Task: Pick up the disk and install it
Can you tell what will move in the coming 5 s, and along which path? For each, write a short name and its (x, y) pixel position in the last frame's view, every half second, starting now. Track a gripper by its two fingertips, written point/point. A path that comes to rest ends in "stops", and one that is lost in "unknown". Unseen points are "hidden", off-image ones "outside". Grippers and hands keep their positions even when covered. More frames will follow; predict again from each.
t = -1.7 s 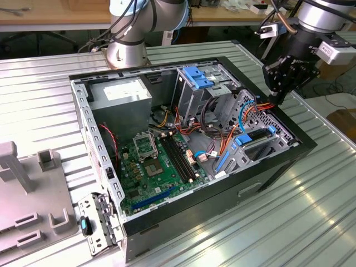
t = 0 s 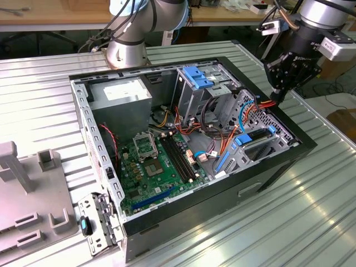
black SATA power connector with colored wires: (276, 102) (276, 102) (276, 102) (276, 102) (274, 103) (272, 105) (270, 106) (268, 106) (267, 107) stops
gripper: (276, 98)/(278, 98) (276, 98)/(278, 98) (276, 98)/(278, 99) (275, 99)/(278, 99) (272, 100)/(275, 101) (270, 101)/(273, 102) (269, 102)/(272, 103) (269, 102)/(272, 103) (268, 103)/(271, 104) stops

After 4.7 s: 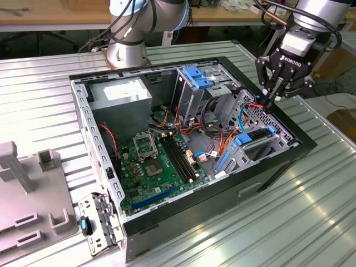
black SATA power connector with colored wires: (266, 107) (265, 108) (264, 108) (263, 108) (262, 108) (261, 108) (260, 109) (259, 110) (258, 111) (259, 112) (260, 114)
gripper: (267, 103)/(270, 104) (266, 104)/(269, 105) (265, 104)/(268, 106) (265, 105)/(267, 107) (265, 105)/(268, 106) (264, 105)/(267, 107) (264, 105)/(266, 107) (262, 107)/(264, 108) (262, 107)/(264, 109) (262, 108)/(264, 110) (264, 110)/(266, 112)

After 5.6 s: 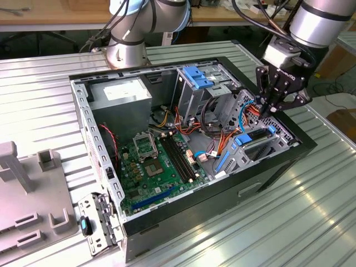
black SATA power connector with colored wires: (262, 116) (262, 118) (262, 119) (262, 121) (262, 122) (262, 123) (262, 125) stops
gripper: (265, 112)/(268, 114) (266, 115)/(268, 116) (265, 115)/(267, 117) (263, 116)/(265, 118) (266, 119)/(268, 121) (266, 121)/(268, 123) (267, 122)/(269, 124) stops

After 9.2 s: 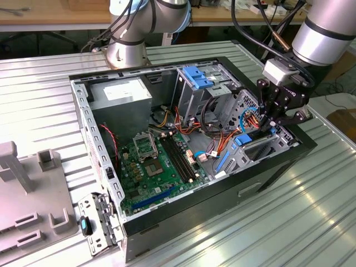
gripper: (265, 126)/(267, 128) (265, 126)/(266, 128) (264, 127)/(266, 129) (264, 127)/(266, 129) (263, 125)/(268, 129) (265, 122)/(269, 127) (267, 124)/(268, 125) (267, 124)/(267, 124) (267, 124)/(268, 124) (268, 123)/(268, 123) (272, 117)/(272, 118)

